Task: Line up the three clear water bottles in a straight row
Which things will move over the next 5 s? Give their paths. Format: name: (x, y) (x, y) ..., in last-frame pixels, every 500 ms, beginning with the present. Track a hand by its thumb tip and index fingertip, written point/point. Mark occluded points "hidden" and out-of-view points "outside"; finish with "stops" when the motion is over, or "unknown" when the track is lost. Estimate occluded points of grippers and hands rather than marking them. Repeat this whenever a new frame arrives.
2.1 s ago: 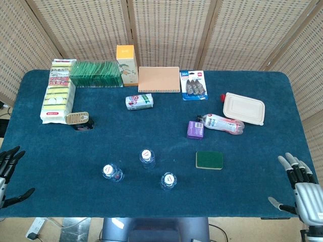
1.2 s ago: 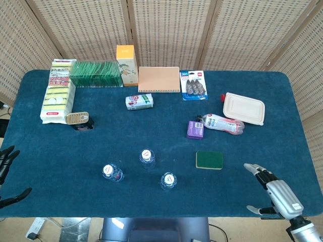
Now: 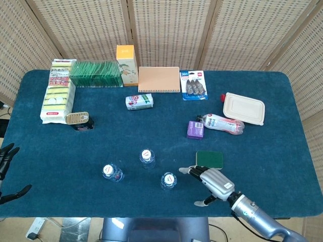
clear water bottle with white cap: (169, 181) (169, 181) (169, 183) (169, 186) (179, 177) (182, 166) (177, 160) (174, 159) stops
left robot hand: (31, 186)/(19, 148) (30, 185)/(17, 148) (28, 185)/(15, 148) (27, 185)/(14, 147) (28, 185)/(15, 148) (28, 186)/(16, 148) (28, 185)/(16, 148) (27, 185)/(13, 147) stops
right robot hand: (194, 203)/(179, 170) (182, 200)/(168, 167) (175, 197)/(164, 170) (170, 195)/(164, 177) (178, 186)/(174, 168) (181, 175)/(178, 158) (176, 168)/(172, 153) (173, 168)/(170, 152) (173, 166)/(169, 150) (177, 165)/(170, 143) (183, 166)/(174, 138)

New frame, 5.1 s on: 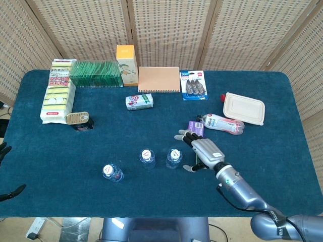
clear water bottle with white cap: (113, 173) (113, 173) (113, 173) (113, 173) (114, 170) (115, 163) (118, 159) (126, 157) (129, 158) (128, 159) (127, 160)
left robot hand: (26, 186)/(12, 147) (28, 187)/(15, 148) (65, 188)/(63, 149) (96, 188)/(99, 151) (113, 178)/(115, 148) (115, 171)/(118, 148) (119, 168)/(123, 148) (126, 165)/(130, 146) (129, 166)/(133, 146) (127, 169)/(129, 143) (116, 171)/(117, 142)
right robot hand: (183, 166)/(175, 137) (223, 174)/(222, 132) (249, 187)/(258, 145) (253, 194)/(264, 152) (256, 194)/(268, 152) stops

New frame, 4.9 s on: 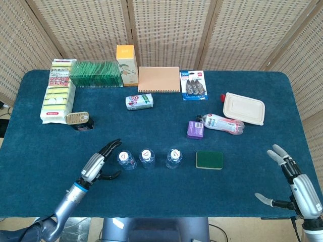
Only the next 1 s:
left robot hand: (121, 171)/(122, 143) (88, 170)/(86, 138) (34, 186)/(24, 151)
right robot hand: (255, 194)/(267, 151) (252, 195)/(263, 152) (262, 190)/(272, 153)

